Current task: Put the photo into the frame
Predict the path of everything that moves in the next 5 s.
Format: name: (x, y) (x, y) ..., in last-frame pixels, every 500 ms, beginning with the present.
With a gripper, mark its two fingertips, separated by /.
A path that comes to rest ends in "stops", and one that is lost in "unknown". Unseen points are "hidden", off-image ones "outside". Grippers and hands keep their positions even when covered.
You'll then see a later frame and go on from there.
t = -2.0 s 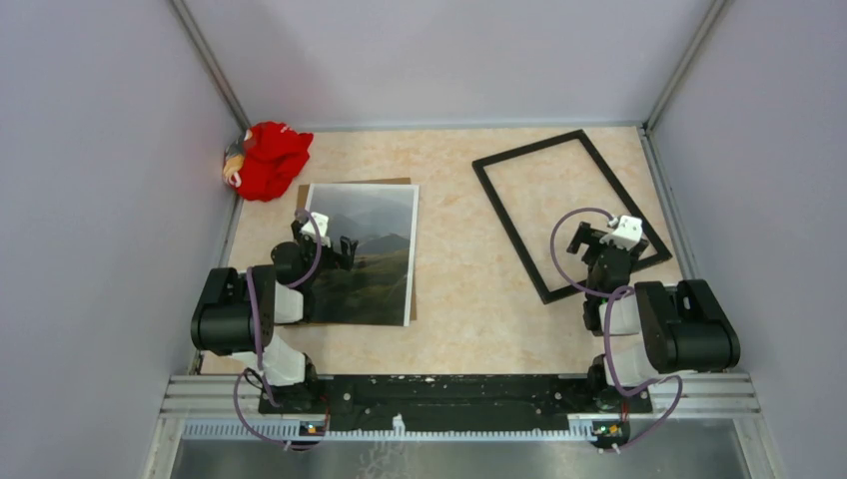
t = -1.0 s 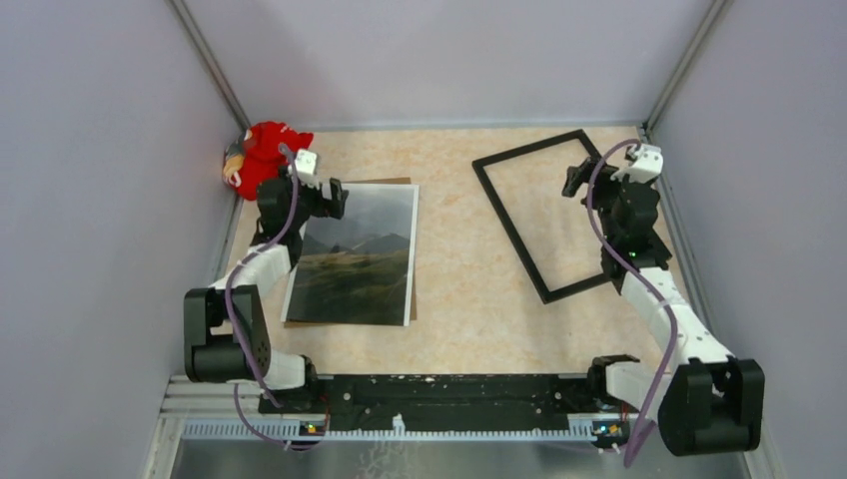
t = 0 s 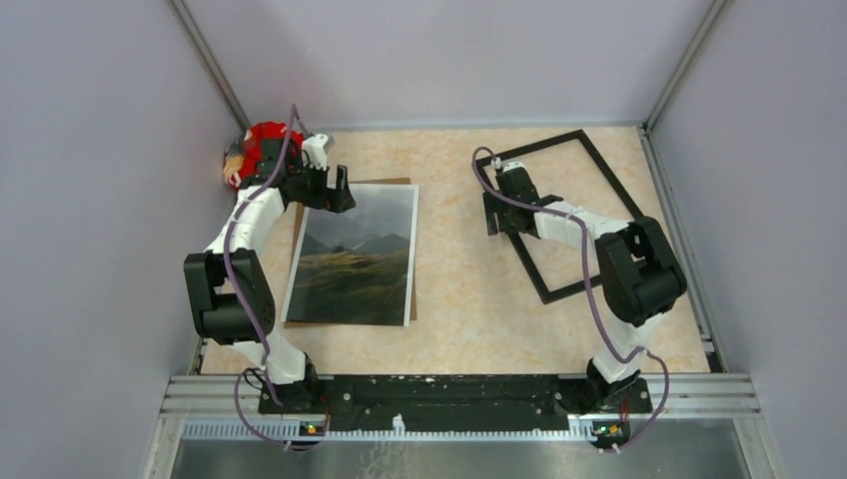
picture frame: (568, 212) (566, 220) (524, 208) (476, 193) (468, 198) (463, 204) (474, 206) (486, 202) (501, 201) (493, 209) (490, 224)
robot's left gripper: (326, 197)/(354, 203) (329, 203)/(356, 210) (335, 213)/(362, 220) (355, 202)/(381, 216) (366, 195)/(392, 213) (396, 152)/(426, 171) (422, 135)/(453, 155) (433, 128)/(464, 147) (417, 172)/(447, 191) (405, 204)/(434, 221) (389, 207)/(418, 223)
robot's right gripper: (495, 226)/(521, 222) (507, 227)/(509, 226) (471, 193)/(474, 193) (430, 165)/(433, 167) (425, 161)/(426, 164) (450, 155)/(456, 167) (466, 158)/(484, 175) (479, 162)/(499, 170) (523, 168)/(536, 169) (543, 197)/(551, 198) (551, 227)/(558, 226)

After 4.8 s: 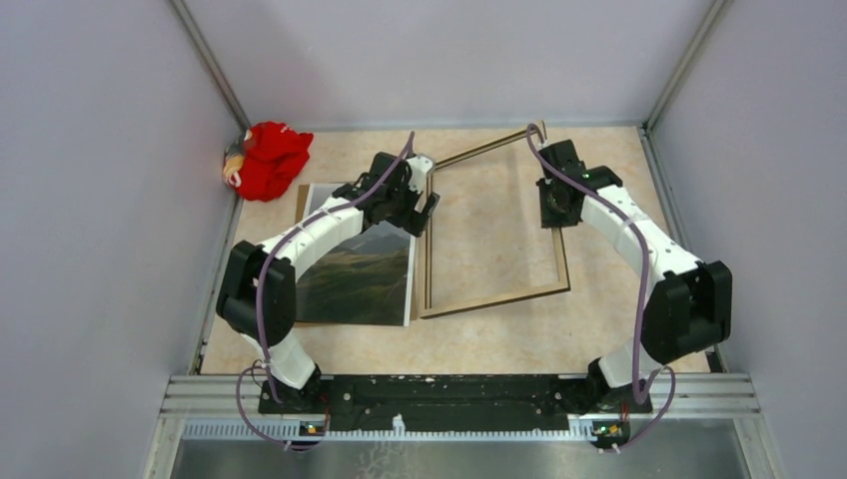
picture frame: (490, 222) (490, 226) (492, 231) (492, 234) (494, 233) (498, 231) (502, 229) (508, 230) stops
robot's left gripper: (395, 208)/(425, 225) (386, 209)/(415, 224) (383, 204)/(412, 219) (348, 186)/(378, 198) (298, 191)/(329, 199) (302, 198)/(331, 209) (307, 207)/(334, 219) (309, 211)/(336, 223) (310, 209)/(336, 222) (295, 204)/(325, 217) (267, 213)/(299, 225)
robot's right gripper: (550, 225)/(557, 224) (557, 236)/(563, 235) (552, 237)/(575, 231) (476, 219)/(506, 217) (408, 243)/(428, 237) (428, 243)/(435, 242) (442, 244)/(448, 243) (447, 242)/(453, 243) (447, 249)/(461, 247) (413, 215)/(449, 210) (397, 222)/(428, 222)

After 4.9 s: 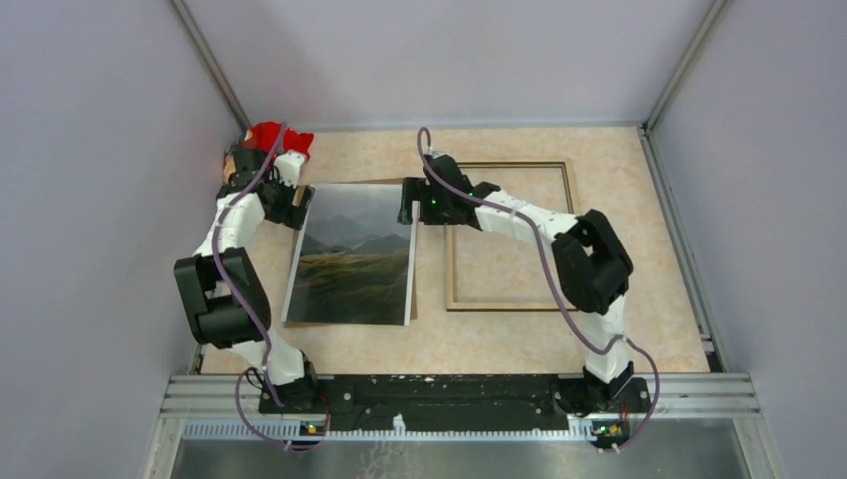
robot's right gripper: (399, 219)/(431, 219) (401, 224)/(429, 228) (397, 218)/(423, 224) (391, 217)/(414, 224) (391, 217)/(413, 224) (383, 218)/(408, 218) (375, 215)/(402, 209) (375, 224)/(401, 216) (375, 211)/(394, 216) (361, 206)/(368, 210) (391, 194)/(391, 194)

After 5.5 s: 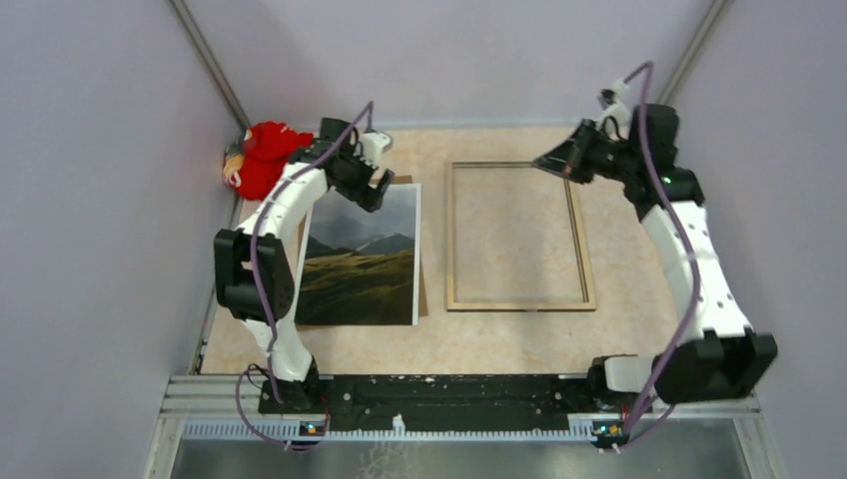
picture frame: (513, 234) (513, 234) (513, 234) (505, 238) (498, 241) stops
clear glazing sheet: (499, 233) (538, 235) (544, 236) (534, 237) (515, 234) (487, 233) (473, 241) (472, 248) (469, 253) (466, 259) (463, 262)
robot's left gripper: (352, 188)/(379, 206) (430, 212)/(454, 227) (442, 230)/(455, 240) (434, 232)/(444, 241) (412, 223)/(435, 243) (371, 172)/(399, 186) (371, 204)/(397, 217) (380, 229)/(403, 245) (389, 242)/(410, 259) stops
robot's right gripper: (531, 163)/(531, 163) (582, 173)/(582, 173) (586, 176)/(586, 176) (574, 176)/(574, 176) (564, 171)/(564, 171) (521, 145)/(521, 145) (511, 202)/(511, 202) (521, 218)/(524, 220) (515, 242)/(533, 256) (522, 266)/(545, 281) (509, 279)/(527, 294)

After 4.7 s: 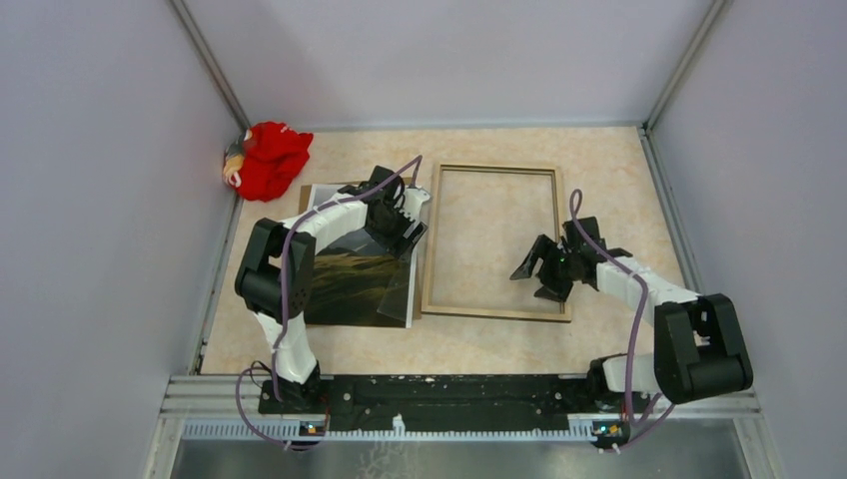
clear glazing sheet: (464, 262) (462, 262) (461, 261) (459, 261) (462, 258) (482, 243) (490, 240) stops
robot's left gripper: (389, 242)/(409, 259) (389, 242)/(409, 259) (390, 244)/(408, 260) (394, 245)/(410, 260) (398, 246)/(413, 259) (393, 230)/(414, 247) (389, 223)/(410, 239) (391, 226)/(410, 241) (393, 230)/(412, 245) (406, 242)/(418, 252) (414, 243)/(422, 250)
robot's right gripper: (513, 277)/(534, 293) (507, 278)/(518, 290) (506, 275)/(513, 286) (505, 277)/(507, 282) (504, 264)/(507, 269) (522, 220)/(522, 220) (526, 226)/(526, 226) (540, 230)/(540, 230) (548, 230)/(548, 230) (540, 219)/(540, 219) (535, 212)/(535, 212)

